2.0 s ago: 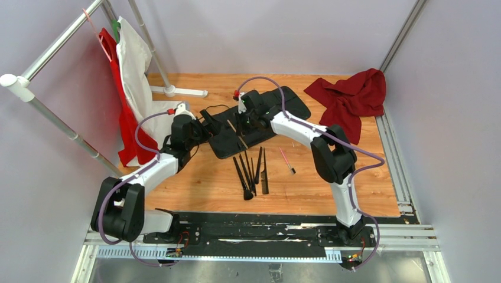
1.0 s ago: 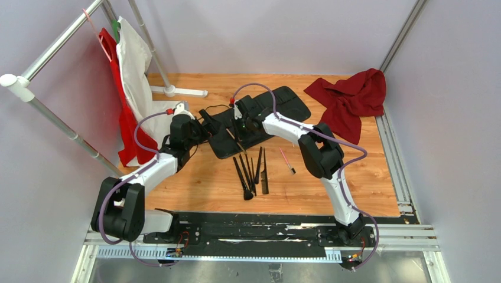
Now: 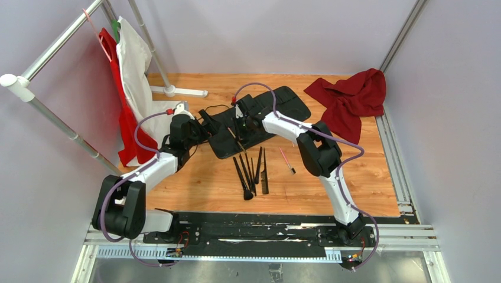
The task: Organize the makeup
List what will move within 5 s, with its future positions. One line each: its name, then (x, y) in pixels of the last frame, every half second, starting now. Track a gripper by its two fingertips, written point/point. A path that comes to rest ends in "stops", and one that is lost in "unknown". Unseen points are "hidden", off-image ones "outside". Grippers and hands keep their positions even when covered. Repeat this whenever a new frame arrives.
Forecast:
robot's left gripper: (205, 131)/(220, 123) (206, 131)/(221, 123) (207, 133)/(222, 124) (211, 135)/(225, 127) (217, 139)/(229, 130) stops
robot's right gripper: (236, 139)/(236, 139) (235, 136)/(235, 136) (236, 133)/(236, 133) (235, 131)/(235, 131) (235, 131)/(235, 131) (233, 127)/(233, 127) (230, 124)/(231, 124) (230, 125)/(235, 124) (235, 127)/(237, 127) (236, 129)/(239, 128) (237, 131)/(241, 130)

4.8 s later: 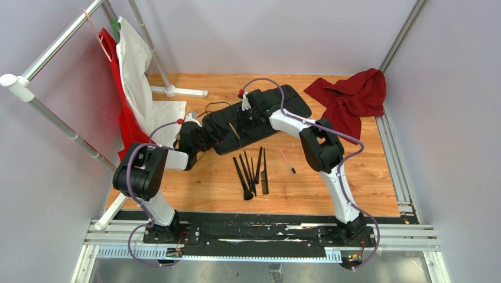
pink makeup brush: (287, 161) (287, 161) (287, 161) (287, 161) (287, 161) (287, 161) (287, 161) (287, 161) (288, 160) (284, 150) (271, 141)
robot's right gripper: (237, 130)/(240, 129) (236, 132)/(240, 130) (236, 132)/(240, 131) (237, 131)/(241, 130) (252, 134)/(257, 132) (273, 157)/(278, 155) (284, 161)/(289, 160) (287, 161)/(290, 160) (286, 163)/(288, 163) (285, 157)/(285, 157) (262, 130)/(262, 130)

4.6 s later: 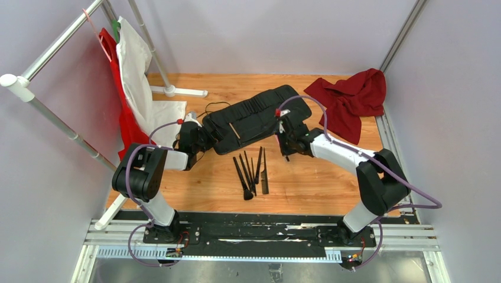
pink makeup brush: (283, 149) (268, 139) (252, 129) (247, 128) (247, 130) (247, 131) (245, 130) stops
robot's right gripper: (282, 150)/(282, 150) (259, 129)/(259, 129) (248, 127)/(248, 127) (248, 129)/(248, 129) (248, 131)/(248, 131) (248, 132)/(248, 132) (245, 131)/(245, 131) (245, 132)/(245, 132) (245, 133)/(245, 133) (245, 134)/(245, 134) (242, 131)/(242, 131)

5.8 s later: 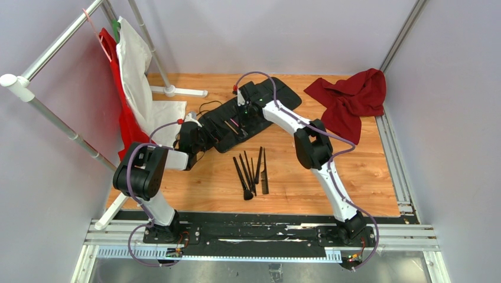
robot's right gripper: (239, 127)/(239, 127) (239, 126)/(239, 126) (239, 125)/(239, 125) (237, 122)/(237, 122) (237, 124)/(237, 124) (236, 123)/(236, 123) (234, 120)/(234, 120) (230, 122)/(236, 119) (239, 121)/(248, 117) (249, 112)/(266, 105) (254, 109)/(272, 101)

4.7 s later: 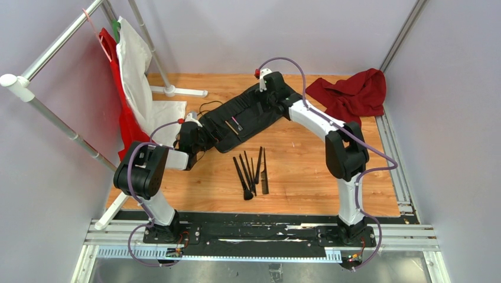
black roll-up brush case: (250, 114) (250, 114) (250, 114) (250, 114) (250, 115) (252, 115) (254, 117) (256, 120) stops
robot's right gripper: (253, 108)/(270, 100) (256, 109)/(273, 102) (254, 105)/(270, 99) (252, 110)/(267, 103) (253, 113)/(268, 107) (254, 115)/(269, 109) (256, 119)/(272, 113) (259, 122)/(275, 117) (260, 122)/(276, 117) (262, 109)/(279, 103) (255, 148)/(271, 140)

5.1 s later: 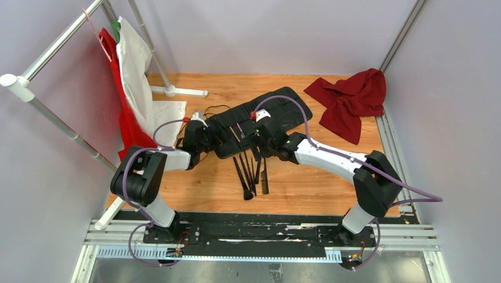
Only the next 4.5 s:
black makeup brush: (258, 165) (258, 165) (258, 165) (258, 165) (259, 164) (261, 163) (257, 122) (257, 117) (257, 122) (255, 125)
robot's right gripper: (255, 152)/(270, 145) (256, 157)/(264, 155) (256, 162)/(263, 160) (256, 163)/(261, 162) (257, 164)/(258, 164) (259, 161)/(260, 161) (253, 121)/(254, 120) (257, 117)/(258, 116) (256, 125)/(257, 125) (253, 129)/(254, 128)

